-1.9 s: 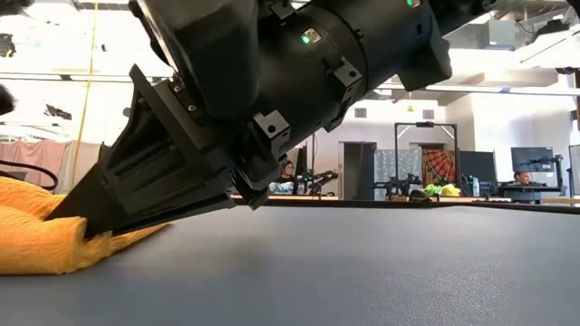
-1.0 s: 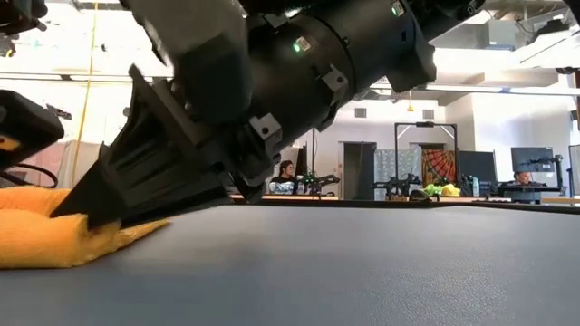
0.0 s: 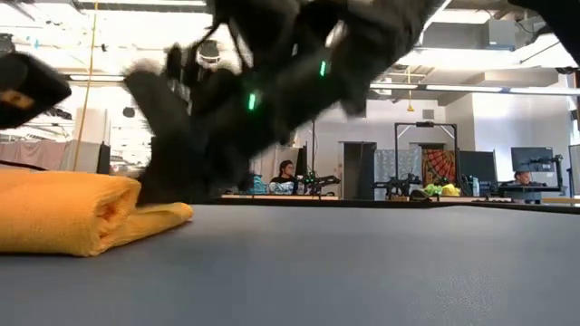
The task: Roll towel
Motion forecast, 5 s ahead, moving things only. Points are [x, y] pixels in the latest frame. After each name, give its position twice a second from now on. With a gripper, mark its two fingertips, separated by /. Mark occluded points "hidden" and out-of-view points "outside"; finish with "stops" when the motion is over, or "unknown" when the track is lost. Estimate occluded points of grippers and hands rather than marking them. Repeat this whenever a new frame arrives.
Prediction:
orange towel: [71, 215] [70, 216] [68, 216] [69, 220] [67, 225] [64, 225] [68, 225] [63, 230] [38, 239] [39, 237] [42, 228]
robot's right gripper: [118, 207]/[118, 207] [121, 232]/[122, 232] [124, 181]/[125, 181] [8, 119]/[34, 119] [12, 203]/[62, 175] [50, 254]/[77, 239] [35, 237]/[38, 236] [14, 236]/[19, 238] outside outside outside

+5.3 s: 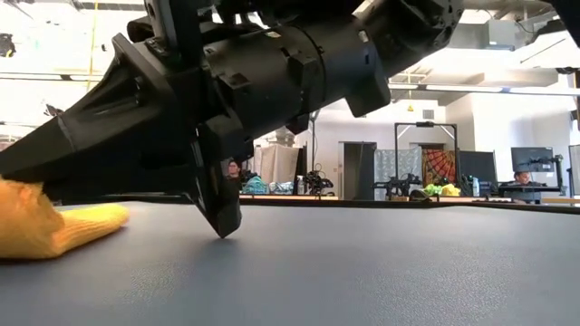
orange towel: [43, 222] [42, 219] [41, 217] [40, 215] [40, 215] [40, 216] [40, 216] [41, 213] [42, 211] stops
robot's right gripper: outside [13, 200]/[17, 204] [19, 209]/[23, 213] [22, 210]/[26, 214] [24, 213]/[28, 217] [22, 213]/[26, 217] [21, 212]/[25, 215] [34, 205]/[37, 209] [39, 205]/[43, 208] [39, 204]/[42, 207] [34, 201]/[38, 205]

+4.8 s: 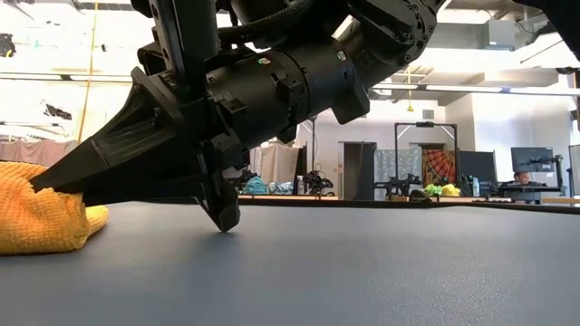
orange towel: [43, 211] [37, 201] [39, 205] [38, 212] [24, 204] [22, 202] [16, 205] [14, 206] [13, 208] [12, 206] [10, 196]
robot's right gripper: [38, 204]/[42, 207] [26, 194]/[30, 199] [65, 222]/[69, 225] [92, 238]/[102, 245] [108, 146]/[128, 168] outside outside outside outside [12, 238]/[24, 213] [50, 114]/[57, 122]

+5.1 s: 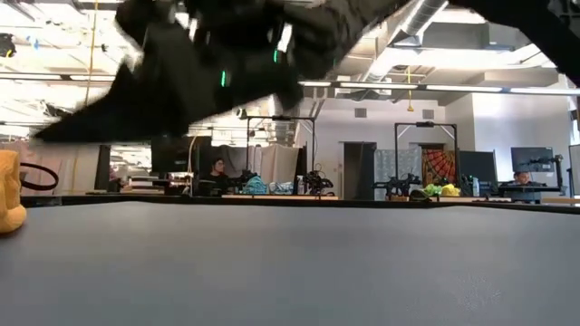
orange towel: [10, 194] [9, 192] [16, 210] [37, 211] [47, 212] [51, 213] [54, 215] [56, 209] [53, 208] [49, 208] [47, 209]
robot's right gripper: [26, 129]/[36, 136] outside outside [91, 254]/[92, 254] [97, 252]/[97, 253] [97, 254]/[98, 255] [81, 220]/[89, 233] [109, 175]/[114, 190] [112, 137]/[114, 145] [2, 128]/[8, 124] [8, 188]/[26, 161]

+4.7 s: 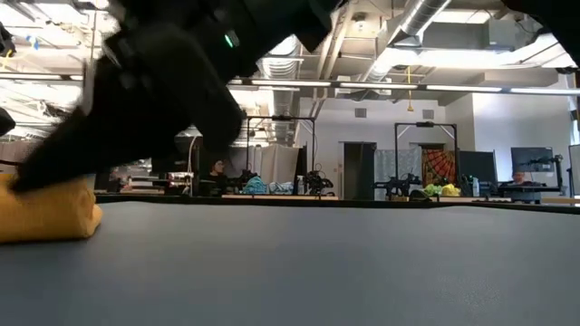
orange towel: [47, 208] [47, 209] [47, 209] [54, 213] [56, 211] [56, 209] [58, 205] [57, 197] [56, 193] [50, 200] [53, 204]
robot's right gripper: [11, 193]/[23, 172] outside/[6, 193] [15, 258]/[30, 244] [26, 237]/[32, 244] [42, 241]/[50, 248] [46, 239]/[55, 247] [52, 192]/[83, 229] [107, 158]/[126, 189] [10, 111]/[27, 113] [8, 167]/[29, 150] [6, 243]/[28, 232]

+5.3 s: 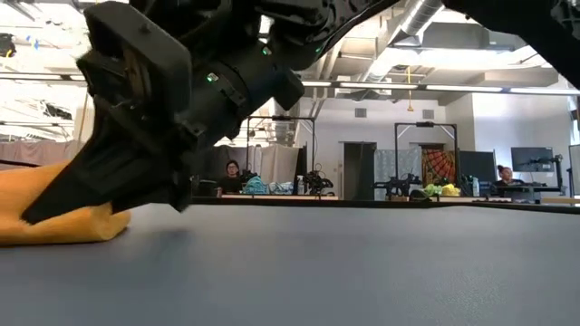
orange towel: [56, 206] [62, 206] [67, 207] [68, 205] [66, 207] [64, 210] [67, 206] stops
robot's left gripper: outside outside outside outside outside outside outside outside [31, 110]/[31, 110] [62, 114]/[62, 114] [49, 166]/[49, 166]
robot's right gripper: [29, 230]/[33, 233] [67, 248]/[75, 254] [88, 214]/[115, 244] [148, 169]/[166, 188] [58, 161]/[79, 149] [76, 234]/[95, 215] [94, 208]/[97, 210] [118, 223]/[122, 226] [122, 258]/[126, 260] stops

